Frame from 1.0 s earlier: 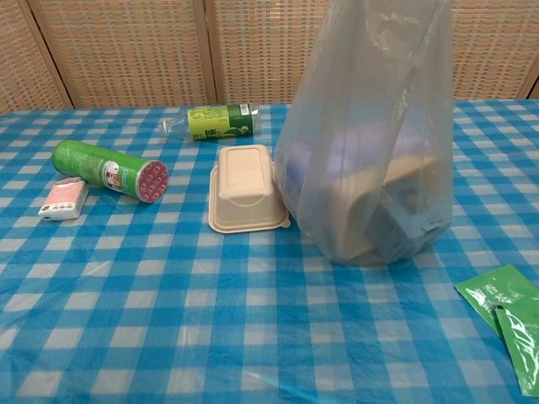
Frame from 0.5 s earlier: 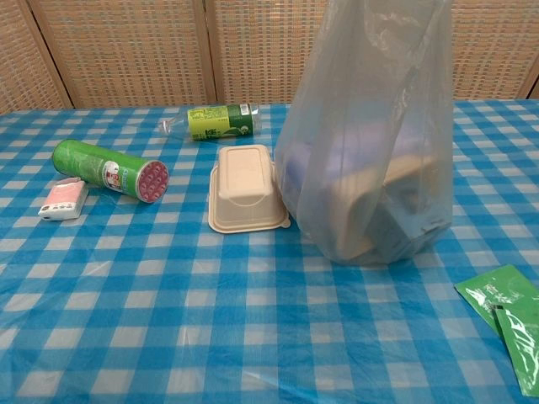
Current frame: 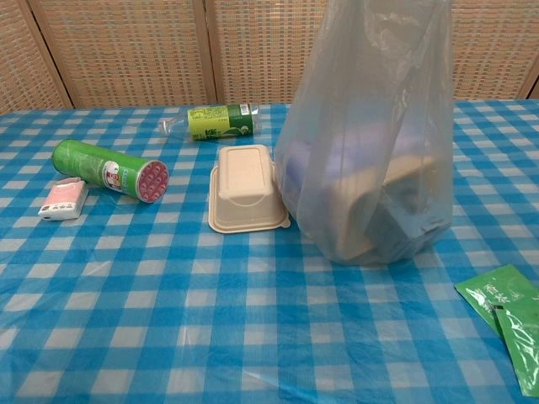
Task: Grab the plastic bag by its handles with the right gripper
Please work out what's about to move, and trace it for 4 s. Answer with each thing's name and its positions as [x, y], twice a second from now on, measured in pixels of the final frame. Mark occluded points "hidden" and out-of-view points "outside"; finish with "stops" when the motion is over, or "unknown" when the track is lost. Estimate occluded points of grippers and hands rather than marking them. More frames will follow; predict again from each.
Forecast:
translucent plastic bag with contents: [373, 140] [373, 140] [371, 140] [364, 142] [363, 146] [364, 147] [366, 144] [371, 140] [373, 136]

